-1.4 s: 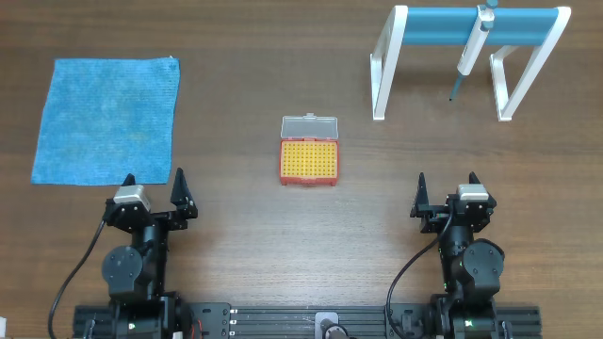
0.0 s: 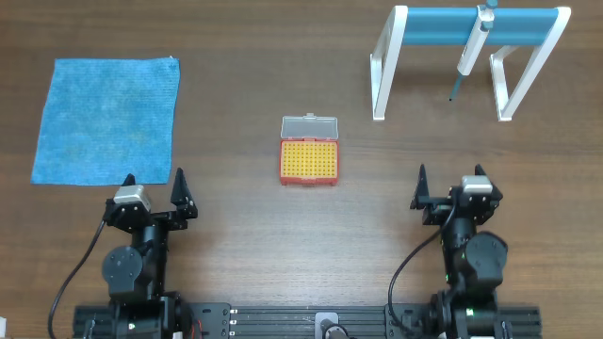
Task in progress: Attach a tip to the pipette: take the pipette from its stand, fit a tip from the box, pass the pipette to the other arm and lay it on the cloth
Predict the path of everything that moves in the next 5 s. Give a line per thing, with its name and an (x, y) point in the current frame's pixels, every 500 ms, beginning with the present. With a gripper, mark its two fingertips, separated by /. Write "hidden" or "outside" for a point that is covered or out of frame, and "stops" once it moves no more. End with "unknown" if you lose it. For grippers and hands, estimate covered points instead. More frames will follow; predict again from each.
white and blue pipette: (474, 47) (474, 47) (474, 47) (474, 47) (472, 46) (475, 44) (460, 53) (371, 105) (308, 147) (311, 129) (312, 121)
robot's right gripper: (424, 167)/(474, 166) (445, 86)/(494, 92) (439, 58)/(485, 62) (448, 52)/(482, 54) (461, 53)/(468, 53) (464, 49)/(471, 49) (465, 48)/(472, 48) (350, 103)/(356, 98) (294, 150)/(298, 145) (302, 124)/(307, 119) (301, 126)/(306, 123)

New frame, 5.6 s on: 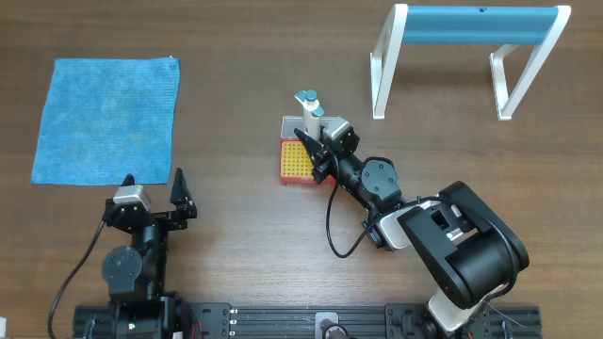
white and blue pipette: (311, 121) (309, 120) (310, 119) (310, 118) (306, 117) (303, 115) (301, 112) (294, 121) (283, 131) (278, 132) (275, 134)
yellow pipette tip: hidden hidden hidden hidden hidden hidden (312, 205) (303, 216) (300, 227) (297, 229) (296, 231)
robot's left gripper: (132, 171)/(177, 166) (132, 171)/(177, 166) (132, 171)/(177, 166) (132, 171)/(177, 166) (132, 171)/(177, 166) (132, 171)/(177, 166) (139, 171)/(179, 165) (203, 173)/(195, 170) (233, 164)/(226, 168) (255, 115)/(252, 125) (288, 115)/(285, 125)
robot's right gripper: (301, 127)/(305, 124) (299, 127)/(304, 123) (298, 126)/(303, 122) (301, 123)/(306, 119) (301, 116)/(307, 112) (291, 140)/(296, 136) (290, 137)/(295, 134) (283, 143)/(288, 141) (270, 160)/(274, 158) (267, 162)/(271, 159) (264, 164)/(268, 161)

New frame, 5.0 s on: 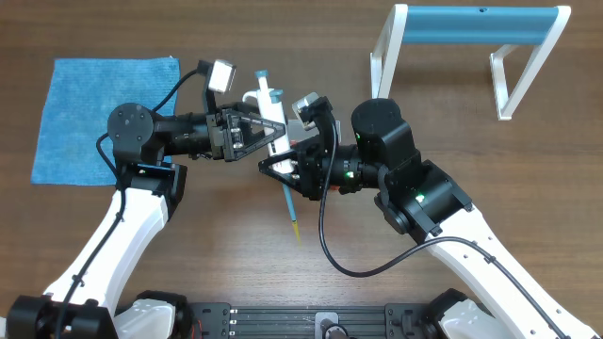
white and blue pipette: (275, 134) (277, 133) (246, 134) (208, 176) (75, 98) (83, 88) (95, 95) (106, 108) (104, 111) stops
yellow pipette tip: (296, 231) (298, 230) (276, 218) (252, 241) (124, 179) hidden hidden hidden hidden (106, 173) (106, 173)
robot's left gripper: (288, 115)/(285, 125) (287, 114)/(286, 116) (249, 109)/(250, 108) (205, 158)/(208, 153) (72, 87)/(80, 82) (75, 80)/(83, 78) (94, 76)/(101, 75) (108, 91)/(115, 90) (94, 88)/(131, 86) (62, 39)/(114, 36) (116, 173)/(174, 184)
robot's right gripper: (264, 164)/(268, 161) (264, 164)/(269, 161) (300, 149)/(317, 138) (380, 157)/(422, 169) (410, 113)/(458, 126) (392, 134)/(438, 151) (378, 136)/(422, 157) (379, 135)/(421, 158) (379, 135)/(421, 158) (406, 110)/(453, 131) (444, 130)/(511, 136)

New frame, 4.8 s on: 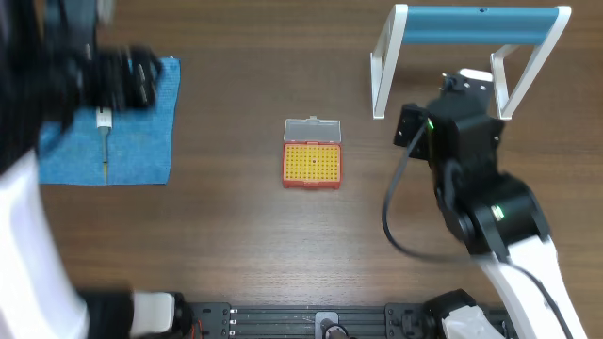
robot's left gripper: (100, 59)/(160, 64) (134, 220)/(182, 221) (137, 220)/(184, 220) (127, 214)/(175, 212) (123, 152)/(174, 158) (153, 168)/(195, 169) stops
robot's right gripper: (416, 106)/(474, 116) (458, 185)/(524, 189) (463, 201)/(528, 206) (460, 216)/(523, 218) (460, 217)/(523, 218) (460, 216)/(523, 218) (460, 216)/(523, 218) (460, 216)/(523, 218) (458, 159)/(519, 164) (425, 173)/(478, 172) (424, 175)/(476, 174)

